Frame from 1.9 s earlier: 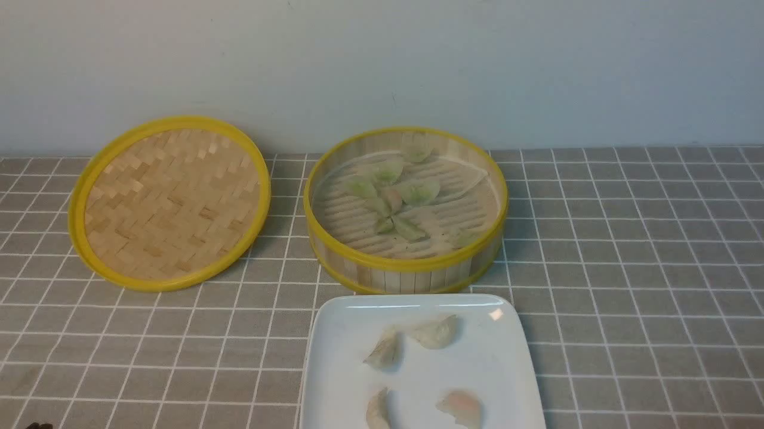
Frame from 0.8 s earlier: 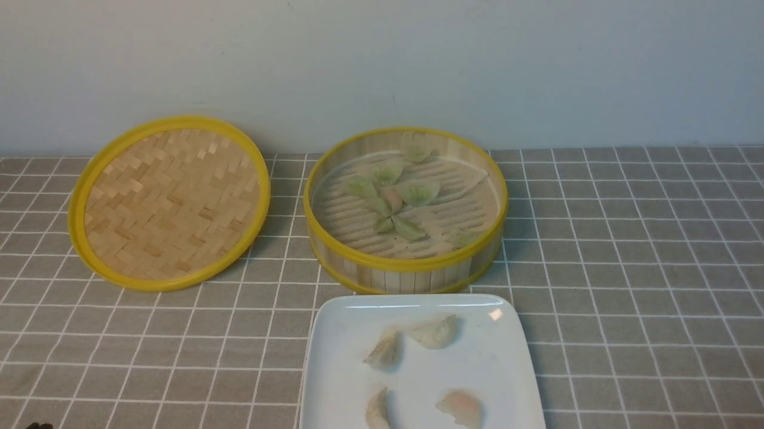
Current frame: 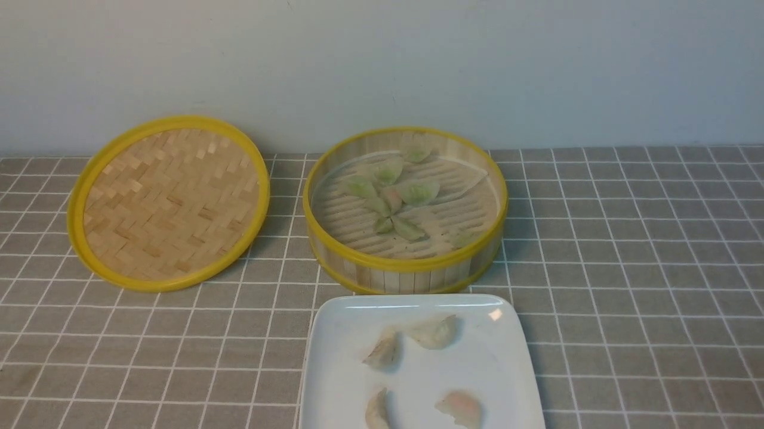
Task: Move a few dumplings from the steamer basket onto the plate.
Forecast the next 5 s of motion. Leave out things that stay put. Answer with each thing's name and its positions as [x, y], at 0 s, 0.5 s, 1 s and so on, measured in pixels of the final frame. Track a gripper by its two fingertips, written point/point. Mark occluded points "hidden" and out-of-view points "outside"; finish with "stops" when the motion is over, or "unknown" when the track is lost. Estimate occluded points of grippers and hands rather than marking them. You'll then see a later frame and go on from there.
green dumpling: [384, 223] [384, 223] [384, 223] [384, 223] hidden hidden hidden [390, 207] [387, 277] [395, 380] [395, 378]
robot's left gripper: outside outside [151, 233]/[151, 233] [317, 198]/[317, 198] [377, 195]/[377, 195] [373, 220]/[395, 233] [383, 227]/[402, 237] [393, 217]/[401, 223] [370, 229]/[379, 235] [380, 370]/[389, 378] [382, 355]/[410, 378]
robot's right gripper: outside outside outside [760, 273]/[760, 273] [760, 273]/[760, 273] [760, 273]/[760, 273] [760, 273]/[760, 273] [760, 273]/[760, 273] [760, 274]/[760, 274] [754, 290]/[754, 290] [726, 302]/[727, 302]

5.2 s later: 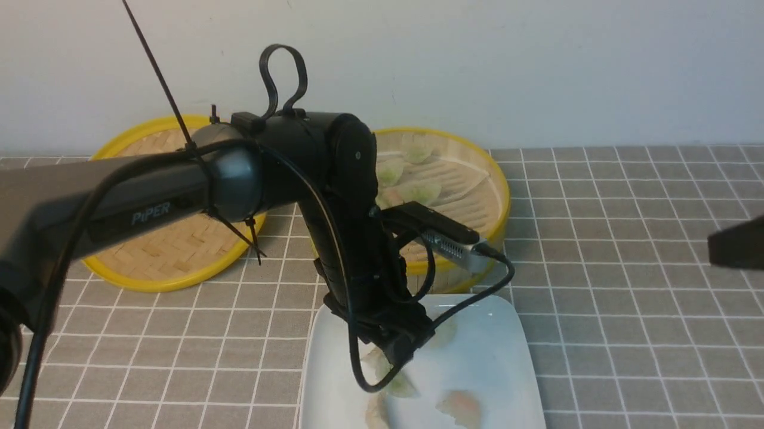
green dumpling: hidden [415, 226] [416, 227] [419, 237] [430, 280] [442, 323] [451, 345] [459, 353] stops
green dumpling: hidden [466, 241] [466, 241] [466, 241] hidden hidden hidden [466, 241] [466, 241] [466, 241] [473, 203]
robot's left gripper: [376, 343]/[403, 365] [260, 264]/[260, 264] [136, 355]/[136, 355] outside outside stops
robot's right gripper: [719, 257]/[719, 257] [570, 173]/[570, 173] [450, 199]/[464, 191] [405, 232]/[430, 219] [408, 187]/[422, 180] [421, 239]/[438, 231] [420, 364]/[442, 352] [420, 240]/[452, 218] [462, 223]/[493, 206] [453, 247]/[479, 231] [453, 203]/[471, 194]

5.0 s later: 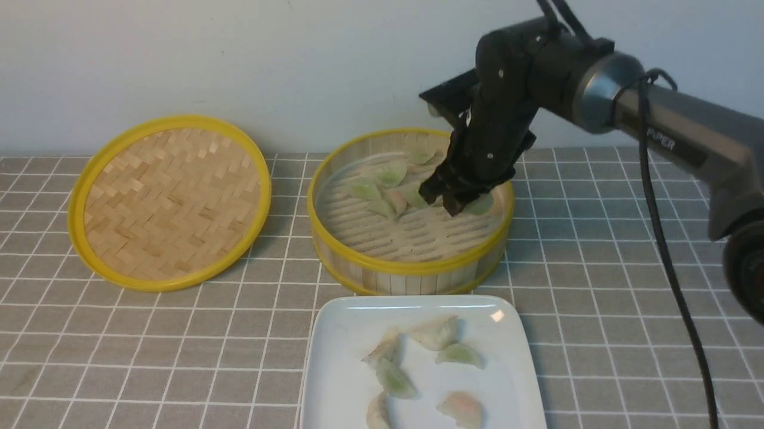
green dumpling: [473, 203] [459, 228] [446, 372] [439, 378] [432, 384] stops
robot's left gripper: outside outside outside [3, 348]/[3, 348] [18, 232]/[18, 232] [29, 205]/[29, 205] [0, 243]/[0, 243] [10, 321]/[10, 321] [20, 334]/[20, 334] [39, 405]/[39, 405] outside
robot's right gripper: [453, 203]/[471, 194] [436, 262]/[456, 253] [418, 376]/[440, 364] [407, 295]/[444, 277] outside outside outside stops

